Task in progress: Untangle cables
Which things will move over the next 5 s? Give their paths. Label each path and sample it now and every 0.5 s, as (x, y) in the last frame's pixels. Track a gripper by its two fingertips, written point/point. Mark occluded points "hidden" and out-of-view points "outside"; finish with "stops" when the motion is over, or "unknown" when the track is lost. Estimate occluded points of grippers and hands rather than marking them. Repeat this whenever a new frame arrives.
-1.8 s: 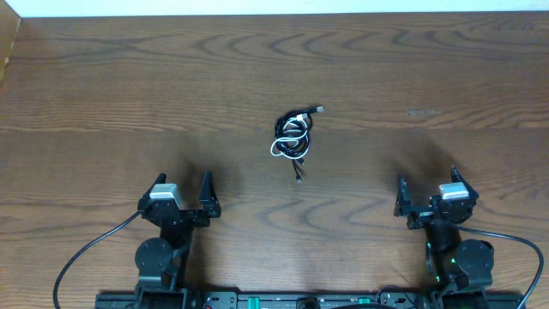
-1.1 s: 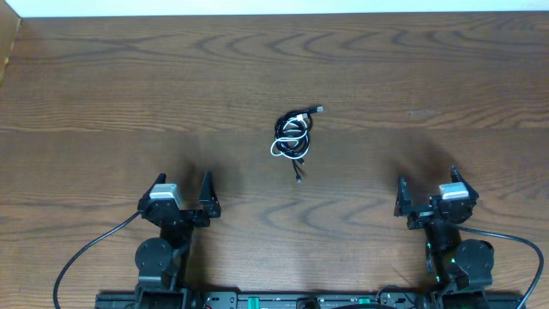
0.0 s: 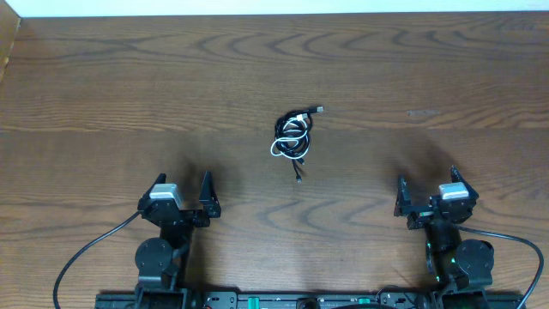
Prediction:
black cable: (294, 135) (294, 135) (294, 135) (294, 135) (294, 135) (294, 135) (294, 135) (294, 135) (294, 135) (295, 136) (299, 147)
white cable: (291, 140) (291, 140) (291, 140) (291, 140) (291, 140) (291, 140) (291, 140) (291, 140) (291, 140) (291, 141) (296, 151)
robot's left gripper: (166, 176)/(208, 173) (166, 176)/(208, 173) (166, 176)/(208, 173) (166, 176)/(208, 173) (166, 177)/(207, 173) (168, 164)/(210, 160) (165, 139)/(210, 132) (211, 116)/(255, 123) (219, 99)/(262, 103) (253, 117)/(285, 115) (275, 149)/(292, 149)

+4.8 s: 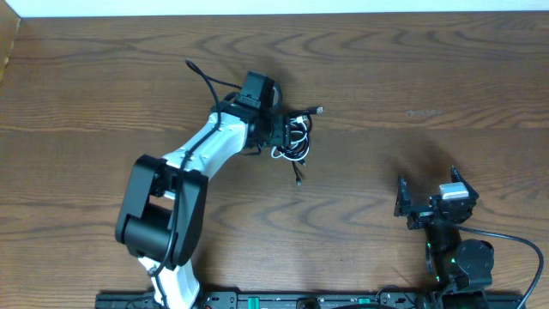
black cable: (295, 136) (305, 159) (310, 168) (311, 166) (318, 169) (328, 179) (329, 179) (329, 179) (329, 179) (331, 181) (341, 187)
white cable: (292, 142) (300, 163) (304, 173) (307, 171) (315, 174) (325, 183) (325, 184) (325, 184) (325, 184) (327, 185) (335, 191)
robot's left gripper: (264, 137)/(289, 135) (286, 163)/(295, 163) (293, 166)/(295, 166) (295, 149)/(297, 149) (312, 156)/(314, 156) (298, 154)/(322, 161) (289, 157)/(314, 163) (301, 166)/(326, 169) (311, 165)/(336, 169) (315, 170)/(338, 176) (337, 178)/(338, 179)
robot's right gripper: (400, 176)/(447, 170) (400, 176)/(447, 170) (400, 176)/(447, 170) (400, 176)/(447, 170) (399, 176)/(447, 170) (391, 180)/(435, 174) (385, 173)/(427, 168) (374, 165)/(414, 160) (367, 164)/(404, 156) (372, 159)/(411, 157) (378, 157)/(418, 157)

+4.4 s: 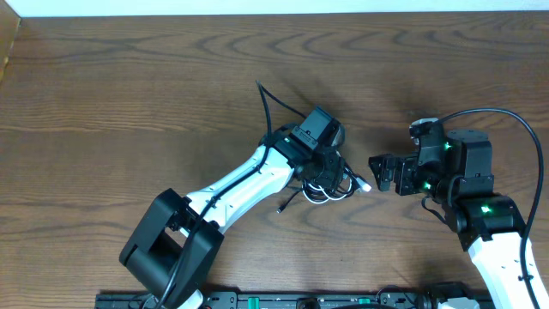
black cable: (329, 179) (339, 186) (347, 192) (343, 197) (342, 198) (342, 195) stops
white cable: (325, 184) (334, 189) (340, 194) (338, 197) (337, 198) (337, 197) (335, 195) (335, 195) (335, 195) (336, 197) (330, 191)
robot's left gripper: (317, 171)/(340, 177) (334, 176)/(335, 177) (349, 189)/(350, 190) (342, 189)/(343, 190) (322, 185)/(338, 193) (310, 179)/(327, 188) (301, 171)/(320, 178) (306, 170)/(327, 175) (307, 176)/(328, 180) (312, 181)/(332, 186) (312, 183)/(324, 185)
robot's right gripper: (371, 160)/(409, 157) (376, 158)/(416, 156) (371, 163)/(403, 168) (351, 184)/(375, 167) (346, 191)/(365, 178) (348, 194)/(363, 184) (351, 187)/(363, 179) (352, 187)/(363, 180) (352, 187)/(363, 180) (352, 192)/(363, 186) (357, 191)/(360, 190)

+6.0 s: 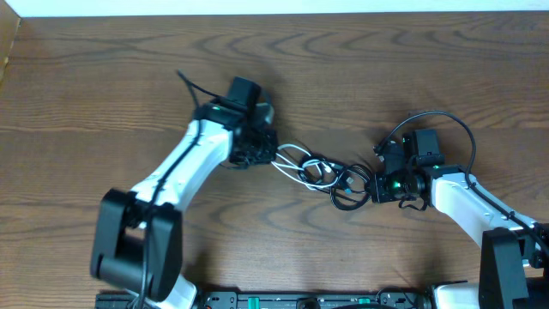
black cable: (338, 181) (343, 184) (344, 184) (344, 184) (345, 181) (347, 179) (351, 181) (339, 185) (340, 185) (343, 185) (349, 182)
white cable: (308, 169) (302, 161) (324, 172) (325, 173) (327, 171) (329, 167) (331, 170) (321, 176) (323, 179) (325, 180) (328, 176)
robot's left gripper: (270, 156)/(271, 156) (240, 132)/(241, 131) (252, 142)/(275, 137) (298, 158)/(317, 159) (316, 180)/(318, 180) (291, 141)/(292, 141) (278, 135)/(286, 134) (300, 165)/(311, 164) (308, 175)/(319, 175) (311, 182)/(322, 184) (306, 183)/(308, 183)

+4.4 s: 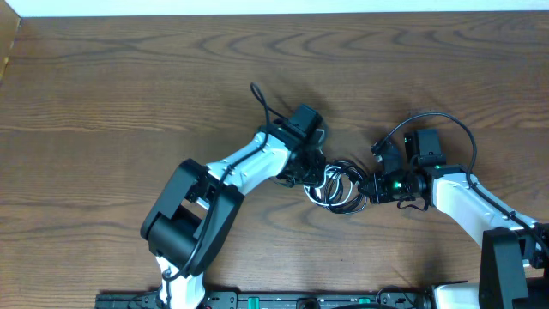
black cable: (342, 185) (348, 183) (353, 180) (350, 179) (341, 180) (337, 181) stops
white cable: (324, 180) (327, 177) (330, 173) (325, 174) (316, 178) (313, 181) (311, 180) (305, 182) (303, 187) stops
robot's left gripper: (311, 181)/(322, 182) (310, 183)/(312, 183) (286, 148)/(287, 148) (269, 133)/(270, 132) (275, 152)/(283, 151) (297, 177)/(307, 177) (304, 180)/(306, 181) (277, 153)/(278, 153) (247, 143)/(270, 137) (279, 163)/(304, 164) (290, 185)/(314, 187)
robot's right gripper: (360, 188)/(360, 188) (364, 191)/(364, 191) (387, 194)/(387, 194) (374, 186)/(374, 186) (360, 186)/(360, 186) (366, 187)/(366, 187) stops

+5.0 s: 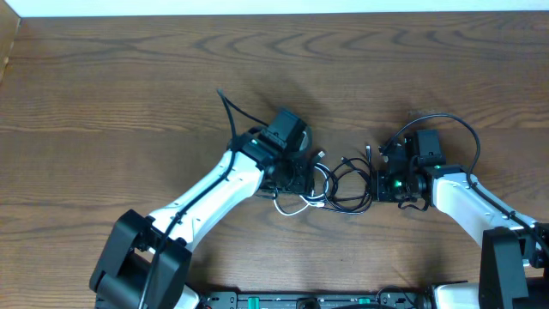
black cable: (337, 182) (339, 180) (338, 172) (336, 173) (333, 181) (327, 182) (327, 182) (326, 183) (331, 185) (349, 177) (362, 179)
white cable: (302, 189) (304, 189) (304, 189) (306, 190) (289, 197) stops
robot's left gripper: (289, 185)/(313, 187) (292, 183)/(316, 184) (290, 189)/(313, 188) (297, 187)/(302, 186) (281, 191)/(282, 191) stops
robot's right gripper: (369, 189)/(369, 189) (370, 190)/(370, 190) (369, 163)/(369, 163) (377, 161)/(377, 161) (431, 172)/(439, 174) (395, 172)/(412, 175) (341, 184)/(355, 179) (320, 194)/(330, 186) (331, 186)/(331, 186) (426, 149)/(426, 149) (485, 158)/(497, 168)

